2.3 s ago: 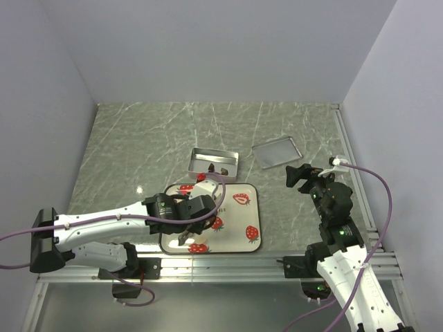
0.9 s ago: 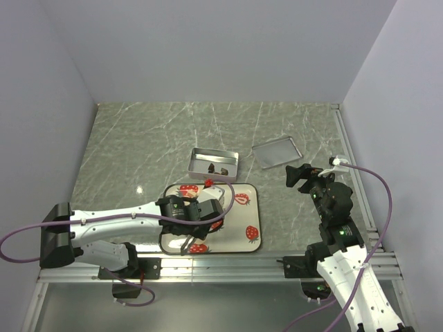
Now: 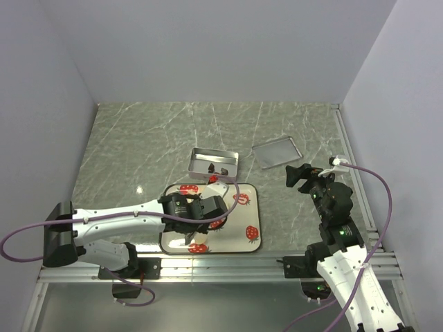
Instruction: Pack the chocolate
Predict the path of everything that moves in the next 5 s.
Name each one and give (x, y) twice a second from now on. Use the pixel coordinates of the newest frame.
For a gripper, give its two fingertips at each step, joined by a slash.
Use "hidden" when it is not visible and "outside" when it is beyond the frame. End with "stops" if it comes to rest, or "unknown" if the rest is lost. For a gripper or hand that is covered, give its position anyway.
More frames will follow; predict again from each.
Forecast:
metal tongs: (204, 225) (204, 219) (205, 220) (205, 225) (204, 220) (201, 203) (196, 183) (195, 182) (200, 189) (202, 209) (200, 220)
robot's left gripper: (200, 219)/(205, 222) (200, 212)/(209, 217) (203, 214)/(213, 220) (204, 220)/(212, 226) (203, 220)/(210, 225) (197, 195)/(203, 198) (189, 181)/(197, 184) (186, 179)/(197, 184) (194, 186)/(205, 191) (194, 206)/(204, 212) (192, 217)/(202, 224)

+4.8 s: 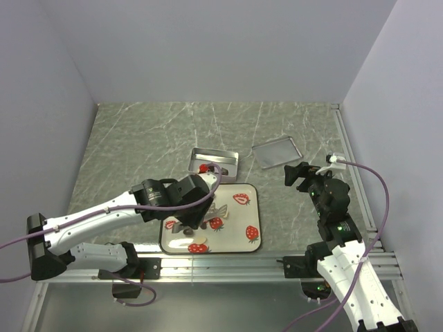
metal tongs: (199, 219) (201, 222) (204, 222) (204, 221) (206, 216) (203, 210) (197, 193) (192, 182) (191, 177) (189, 174) (188, 174)
white chocolate block: (224, 213) (224, 213) (226, 214) (228, 214) (228, 206) (225, 199) (220, 177) (214, 164) (212, 159) (209, 157) hidden
robot's left gripper: (192, 215)/(202, 222) (194, 219)/(204, 226) (198, 219)/(207, 226) (200, 220)/(206, 224) (201, 214)/(206, 218) (198, 208)/(203, 211) (192, 191)/(197, 194) (188, 181)/(193, 183) (186, 176)/(191, 178) (185, 173)/(190, 175) (183, 173)/(191, 176)

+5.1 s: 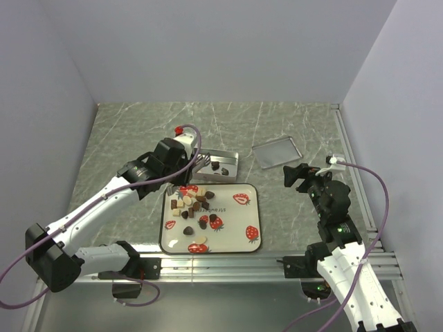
metal tongs: (188, 174) (191, 181) (194, 198) (192, 211) (193, 218) (193, 223) (194, 227) (193, 219) (192, 211) (187, 193) (187, 175)
dark chocolate piece: (213, 217) (213, 217) (213, 217) (213, 217) (213, 217) (213, 217) (212, 216) (212, 208) (211, 200) (205, 180) (205, 162)
robot's left gripper: (183, 173)/(191, 176) (187, 178)/(195, 182) (189, 196)/(197, 200) (186, 210)/(195, 214) (186, 217)/(195, 221) (187, 223)/(195, 227) (188, 225)/(195, 229) (190, 224)/(195, 227) (189, 212)/(194, 214) (183, 190)/(188, 192) (183, 173)/(188, 174)

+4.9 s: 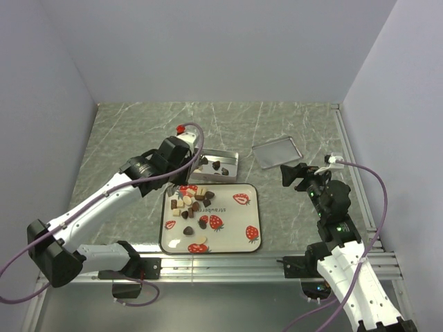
metal tongs: (187, 176) (188, 171) (188, 170) (193, 189) (190, 207) (190, 213) (192, 215) (193, 215) (194, 214) (201, 205) (199, 188)
dark square chocolate: (207, 203) (207, 203) (207, 203) (207, 203) (207, 203) (207, 203) (207, 203) (208, 202) (210, 201) (220, 193) (216, 178)
robot's left gripper: (183, 174)/(188, 176) (182, 169)/(190, 172) (183, 169)/(191, 172) (189, 188)/(197, 191) (183, 205)/(192, 208) (183, 211)/(192, 214) (184, 213)/(193, 216) (187, 215)/(195, 218) (190, 214)/(195, 216) (198, 203)/(204, 206) (192, 178)/(198, 180)

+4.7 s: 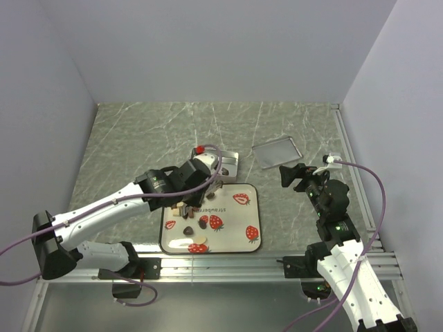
metal tongs: (201, 198) (198, 182) (195, 171) (197, 173) (200, 185) (197, 202) (195, 208) (195, 208) (196, 210) stops
dark square chocolate: (219, 185) (214, 173) (210, 166) (210, 168) hidden (210, 168) (210, 168) (210, 168) (210, 168) (210, 168) hidden
robot's left gripper: (197, 195)/(203, 198) (189, 172)/(195, 175) (189, 169)/(198, 173) (189, 167)/(198, 171) (195, 183)/(204, 187) (190, 201)/(200, 205) (186, 206)/(197, 210) (186, 206)/(197, 210) (188, 209)/(199, 213) stops

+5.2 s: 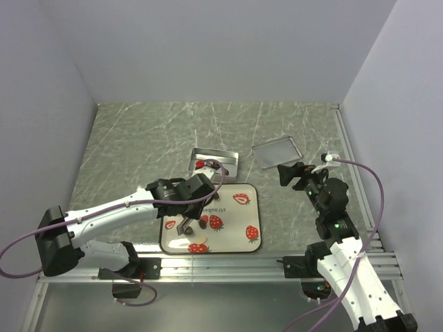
metal tongs: (197, 212) (196, 206) (193, 203) (195, 202) (197, 202) (198, 201) (198, 199) (196, 196) (195, 192) (195, 183) (193, 174)
robot's left gripper: (192, 209)/(199, 212) (193, 206)/(198, 208) (187, 200)/(196, 204) (185, 199)/(196, 203) (188, 199)/(198, 204) (190, 197)/(199, 202) (195, 198)/(200, 201) (194, 196)/(199, 198) (193, 190)/(197, 193) (197, 178)/(201, 180) (194, 168)/(198, 170)

